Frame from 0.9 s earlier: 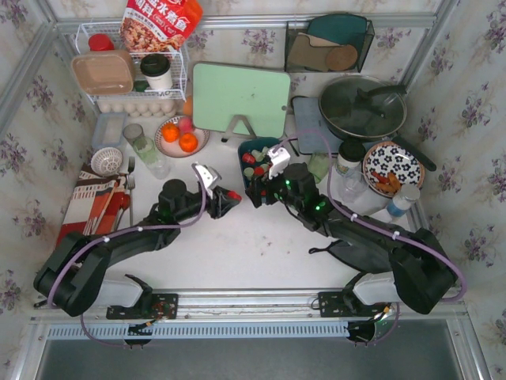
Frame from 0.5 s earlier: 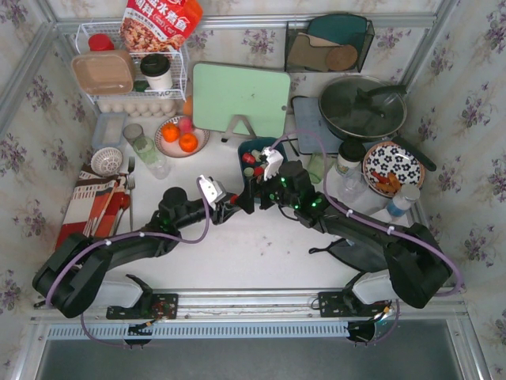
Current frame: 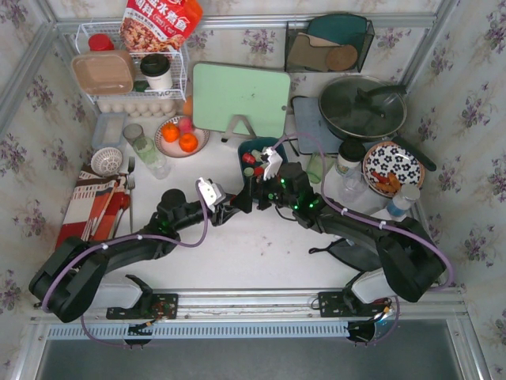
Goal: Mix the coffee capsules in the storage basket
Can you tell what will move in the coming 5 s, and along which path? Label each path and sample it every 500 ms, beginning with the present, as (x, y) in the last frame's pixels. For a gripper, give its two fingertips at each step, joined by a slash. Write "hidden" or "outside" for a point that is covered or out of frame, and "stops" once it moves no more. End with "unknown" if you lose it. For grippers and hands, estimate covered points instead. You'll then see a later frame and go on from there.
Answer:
red coffee capsule: hidden hidden (236, 203) hidden hidden hidden hidden hidden (263, 169) stops
robot's left gripper: (238, 197)/(243, 206) (238, 199)/(242, 208) (231, 187)/(244, 207) (212, 176)/(233, 193) (207, 177)/(229, 191) (205, 177)/(228, 191) (205, 178)/(228, 192) (204, 177)/(227, 190) (194, 177)/(219, 188) (186, 178)/(212, 186) (185, 179)/(211, 186)
robot's right gripper: (230, 202)/(247, 195) (231, 204)/(241, 200) (233, 202)/(242, 198) (254, 185)/(266, 182) (258, 163)/(270, 160) (257, 183)/(268, 179) (250, 187)/(272, 179) (269, 168)/(297, 161) (300, 174)/(330, 169) (332, 189)/(360, 195) (334, 193)/(362, 195)

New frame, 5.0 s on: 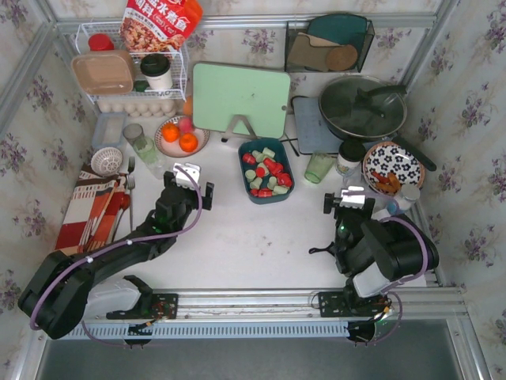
robot's left gripper: (185, 179)/(211, 186) (185, 178)/(211, 186) (180, 176)/(207, 183) (113, 219)/(141, 207) (146, 188)/(173, 192) (145, 201)/(170, 204) (140, 186)/(166, 186) stops
robot's right gripper: (334, 193)/(362, 195) (323, 184)/(350, 181) (325, 176)/(351, 175) stops

